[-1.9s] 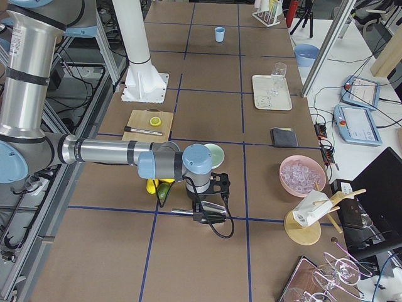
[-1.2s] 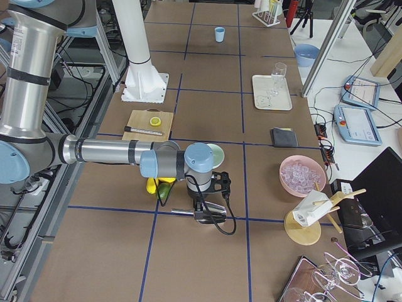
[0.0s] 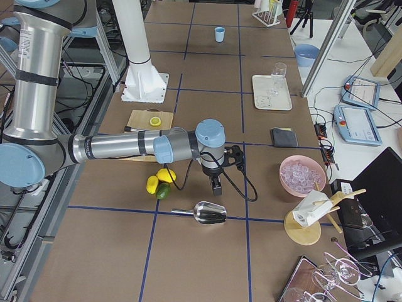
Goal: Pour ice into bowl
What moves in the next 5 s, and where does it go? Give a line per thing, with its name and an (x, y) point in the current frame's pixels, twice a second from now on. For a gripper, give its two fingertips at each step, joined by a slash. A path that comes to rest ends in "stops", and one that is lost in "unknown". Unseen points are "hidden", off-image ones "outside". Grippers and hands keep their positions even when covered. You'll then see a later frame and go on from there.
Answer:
light green bowl: hidden hidden (210, 156) (210, 156) (210, 156) (211, 146) (214, 126) (222, 96) (219, 84) (217, 83) (215, 84)
robot's right gripper: (212, 172)/(216, 192) (214, 156)/(220, 174) (211, 146)/(214, 162) (209, 156)/(211, 168) (209, 164)/(210, 174) (210, 162)/(210, 162) (216, 135)/(216, 136) (220, 104)/(220, 105) (218, 89)/(218, 90) (214, 91)/(213, 92) (215, 89)/(215, 92)

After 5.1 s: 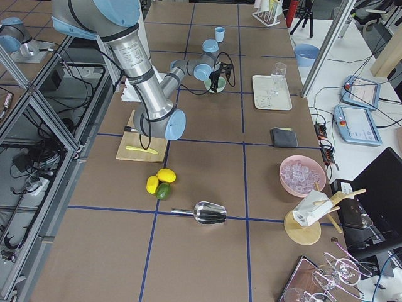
robot's left gripper: outside/(217, 0) outside/(217, 0) outside outside outside outside (237, 3)/(232, 8) (231, 13)/(227, 18) (227, 16)/(223, 21) (223, 22)/(221, 27) (220, 25)/(218, 31)
robot's right gripper: (216, 88)/(216, 93) (233, 84)/(233, 96) (242, 119)/(247, 134) (222, 169)/(227, 188) (210, 183)/(210, 205) (209, 184)/(209, 207) stops

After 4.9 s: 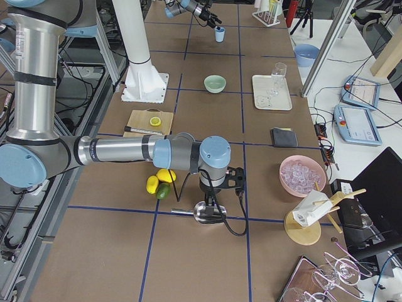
robot's left gripper: (220, 25)/(218, 31) (218, 26)/(217, 32) (217, 27)/(216, 33) (217, 30)/(216, 36) (217, 34)/(216, 41) (217, 37)/(216, 44) (218, 36)/(217, 43) (219, 35)/(218, 41) (220, 36)/(220, 41) (221, 34)/(220, 39) (226, 31)/(223, 37)

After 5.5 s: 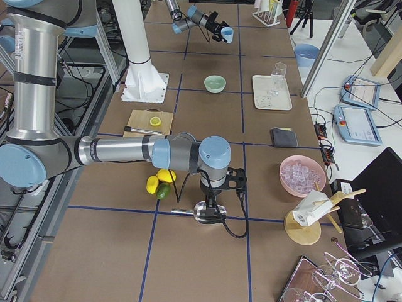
light blue cup: (227, 35) (230, 44) (232, 54) (229, 59) (225, 63) (223, 65) (223, 65) (222, 65) (222, 65) (223, 63) (224, 61)
robot's left gripper: (230, 36)/(226, 43) (235, 45)/(230, 53) (237, 55)/(232, 63) (233, 60)/(227, 68) (229, 62)/(223, 70) (229, 63)/(224, 70) (226, 64)/(223, 69) (226, 64)/(223, 68) (226, 65)/(224, 68) (226, 65)/(224, 68) (228, 59)/(225, 65)
robot's right gripper: (211, 188)/(210, 211) (210, 190)/(208, 213) (209, 191)/(207, 214) (210, 193)/(207, 216) (210, 194)/(207, 217) (210, 195)/(206, 219) (209, 198)/(205, 222) (208, 199)/(204, 224) stops

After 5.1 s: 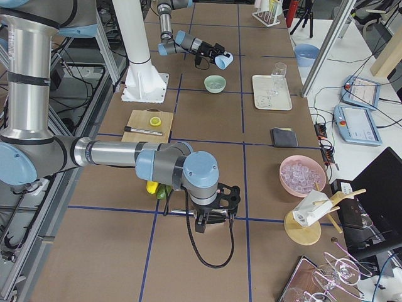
light blue cup: (224, 61) (225, 56) (225, 50) (225, 44) (225, 38) (224, 32) (224, 27) (224, 29) (224, 30) (224, 31) (223, 33)
robot's left gripper: (229, 58)/(226, 65) (232, 55)/(226, 64) (230, 52)/(224, 60) (227, 46)/(223, 52) (226, 35)/(224, 41) (223, 31)/(222, 35) (224, 30)/(223, 34) (224, 30)/(223, 34) (224, 31)/(223, 36) (224, 33)/(223, 38) (223, 35)/(222, 40)

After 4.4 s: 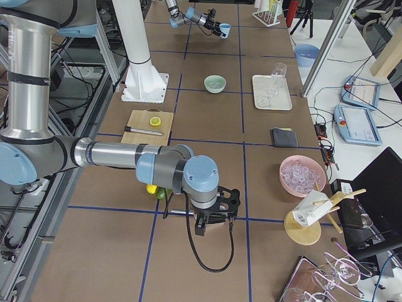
robot's left gripper: (224, 33)/(224, 38) (223, 35)/(222, 40) (222, 35)/(221, 41) (223, 31)/(222, 37) (225, 25)/(224, 30) (229, 24)/(225, 31) (238, 16)/(233, 24) (244, 1)/(240, 10) outside/(232, 3) outside outside
robot's right gripper: (208, 204)/(203, 229) (208, 204)/(203, 229) (208, 204)/(203, 228) (209, 203)/(204, 228) (210, 203)/(205, 228) (210, 203)/(205, 227) (210, 203)/(205, 227) (210, 202)/(206, 227) (213, 196)/(210, 220) (217, 168)/(219, 191) (221, 130)/(226, 149)

